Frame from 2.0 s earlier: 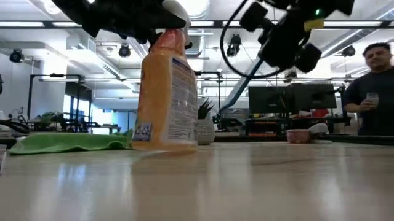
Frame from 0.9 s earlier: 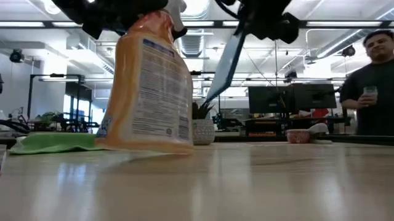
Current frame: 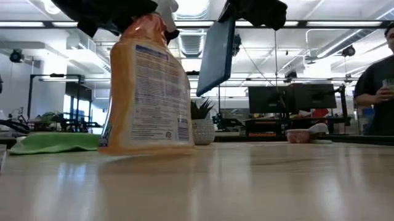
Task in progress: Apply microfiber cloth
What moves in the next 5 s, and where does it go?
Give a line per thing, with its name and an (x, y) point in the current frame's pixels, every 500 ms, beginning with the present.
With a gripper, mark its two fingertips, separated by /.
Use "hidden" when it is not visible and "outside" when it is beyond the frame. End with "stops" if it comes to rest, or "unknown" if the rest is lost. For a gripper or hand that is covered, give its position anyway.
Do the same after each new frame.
orange spray bottle: (149, 85) (153, 88) (153, 88) (153, 88) (153, 87) (151, 88) (156, 88) (165, 89) (173, 89) (177, 89) (177, 89)
blue smartphone: (217, 52) (215, 59) (214, 57) (214, 57) (215, 56) (208, 48) (204, 42) (209, 46) (214, 50) stops
left gripper: (158, 6)/(179, 32) (163, 10)/(184, 33) (163, 8)/(186, 33) (161, 6)/(187, 31) (159, 4)/(189, 29) (154, 10)/(184, 34) (153, 16)/(182, 39) (164, 19)/(188, 39) (174, 22)/(195, 38) (181, 19)/(200, 36) (184, 7)/(203, 24)
right gripper: (219, 21)/(227, 21) (217, 26)/(225, 26) (216, 26)/(224, 26) (216, 26)/(224, 25) (215, 25)/(223, 24) (209, 16)/(217, 15) (205, 9)/(214, 10) (208, 16)/(217, 16) (212, 23)/(221, 22) (213, 26)/(222, 25) (213, 26)/(222, 24)

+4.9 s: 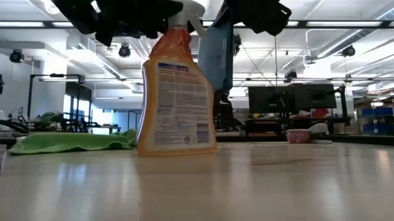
orange spray bottle: (177, 89) (174, 89) (170, 88) (166, 88) (160, 89) (155, 89) (150, 90) (149, 90) (150, 90) (149, 89) (147, 88)
blue smartphone: (215, 53) (214, 52) (213, 53) (213, 54) (212, 55) (211, 55) (209, 55) (208, 54) stops
left gripper: (183, 6)/(201, 23) (190, 10)/(212, 28) (181, 14)/(207, 31) (178, 14)/(203, 31) (177, 20)/(193, 35) (173, 26)/(182, 40) (169, 32)/(171, 44) (168, 35)/(165, 46) (166, 25)/(162, 37) (152, 16)/(149, 28) (139, 26)/(135, 34)

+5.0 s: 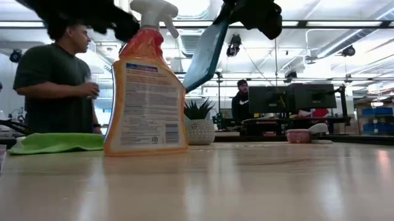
orange spray bottle: (147, 88) (147, 88) (151, 88) (152, 88) (152, 88) (152, 88) (152, 88) (151, 88) (151, 88) (155, 88) (165, 90)
blue smartphone: (206, 53) (206, 58) (207, 58) (208, 58) (209, 59) (209, 60) (209, 59) (215, 52) (217, 40) (217, 37) (216, 35)
left gripper: (139, 26)/(135, 34) (142, 26)/(168, 42) (144, 18)/(174, 32) (145, 15)/(179, 27) (147, 11)/(183, 22) (150, 11)/(187, 24) (154, 14)/(191, 28) (153, 14)/(190, 29) (153, 14)/(190, 29) (159, 17)/(188, 30) (171, 23)/(187, 33)
right gripper: (213, 24)/(222, 24) (214, 28)/(222, 28) (214, 29)/(222, 29) (214, 31)/(222, 30) (214, 31)/(222, 30) (213, 30)/(222, 30) (213, 29)/(222, 29) (217, 18)/(226, 17) (220, 5)/(229, 4) (220, 2)/(229, 2) (219, 1)/(228, 1)

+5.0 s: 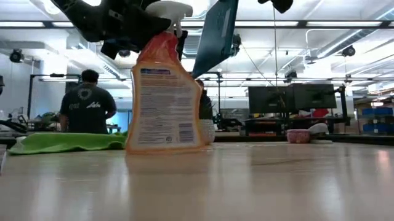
orange spray bottle: (165, 90) (154, 91) (150, 90) (150, 85) (151, 90) (151, 90) (152, 90) (147, 88) (148, 88) (146, 89) (145, 89)
blue smartphone: (216, 35) (215, 37) (215, 37) (213, 36) (212, 36) (211, 36) (213, 49) (208, 57) (203, 54) (184, 51) (178, 46)
left gripper: (171, 23)/(187, 33) (164, 28)/(179, 39) (161, 26)/(179, 39) (164, 20)/(186, 36) (167, 23)/(190, 41) (167, 23)/(189, 41) (164, 20)/(187, 42) (162, 19)/(181, 41) (158, 20)/(179, 43) (154, 23)/(168, 41) (152, 19)/(164, 37)
right gripper: (219, 1)/(228, 1) (220, 4)/(229, 3) (220, 4)/(228, 3) (219, 4)/(228, 3) (219, 4)/(228, 3) (219, 4)/(227, 3) (215, 17)/(223, 17) (208, 24)/(217, 23) (202, 23)/(211, 22) (184, 23)/(193, 22) (179, 18)/(187, 18)

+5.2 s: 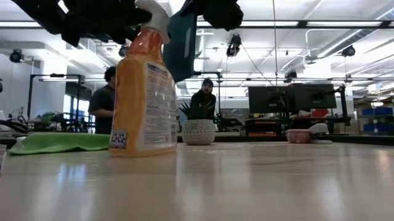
orange spray bottle: (145, 89) (151, 88) (152, 89) (152, 89) (148, 88) (138, 87) (140, 88) (132, 86) (116, 82) (115, 83) (123, 86)
blue smartphone: (179, 44) (183, 42) (186, 41) (188, 38) (190, 35) (192, 41) (190, 37) (189, 33) (191, 37) (195, 46) (198, 44)
left gripper: (152, 16)/(164, 36) (160, 23)/(175, 43) (162, 25)/(176, 41) (162, 24)/(174, 38) (157, 22)/(170, 36) (148, 20)/(161, 36) (150, 21)/(162, 36) (144, 16)/(161, 34) (132, 6)/(158, 33) (125, 8)/(153, 39) (117, 28)/(142, 55)
right gripper: (180, 15)/(188, 15) (184, 13)/(192, 13) (188, 10)/(196, 11) (192, 6)/(200, 7) (197, 4)/(205, 5) (198, 13)/(206, 14) (199, 8)/(207, 10) (201, 6)/(208, 8) (207, 14)/(212, 17) (212, 27)/(215, 31) (214, 28)/(218, 32)

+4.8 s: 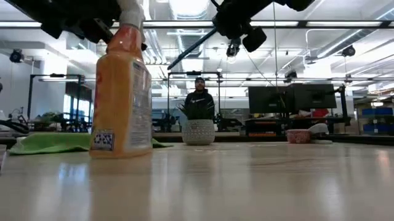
orange spray bottle: (122, 86) (124, 86) (125, 86) (176, 88) (226, 89) (271, 87) (316, 85) (345, 83) (353, 82) (360, 82) (365, 81)
blue smartphone: (195, 47) (202, 40) (209, 33) (220, 29) (228, 26) (224, 27) (221, 28) (215, 36) (204, 55) (194, 74) (195, 85)
green microfiber cloth: (88, 142) (88, 142) (88, 142) (88, 142) (88, 142) (88, 142) (88, 142) (90, 142) (95, 142) (99, 142) (113, 141)
left gripper: (119, 12)/(147, 47) (114, 51)/(135, 67) (110, 90)/(123, 86) (161, 109)/(165, 105) (201, 124)/(197, 120) (193, 122)/(191, 118) (184, 119)/(186, 116) (172, 121)/(175, 118) (152, 130)/(157, 127) (133, 138)/(139, 135) (131, 143)/(138, 139)
right gripper: (212, 29)/(215, 33) (219, 25)/(222, 31) (225, 21)/(228, 28) (232, 19)/(235, 26) (237, 17)/(240, 24) (235, 17)/(238, 24) (234, 18)/(237, 25) (229, 26)/(232, 33) (221, 44)/(224, 51) (213, 62)/(216, 69) (213, 72)/(216, 80)

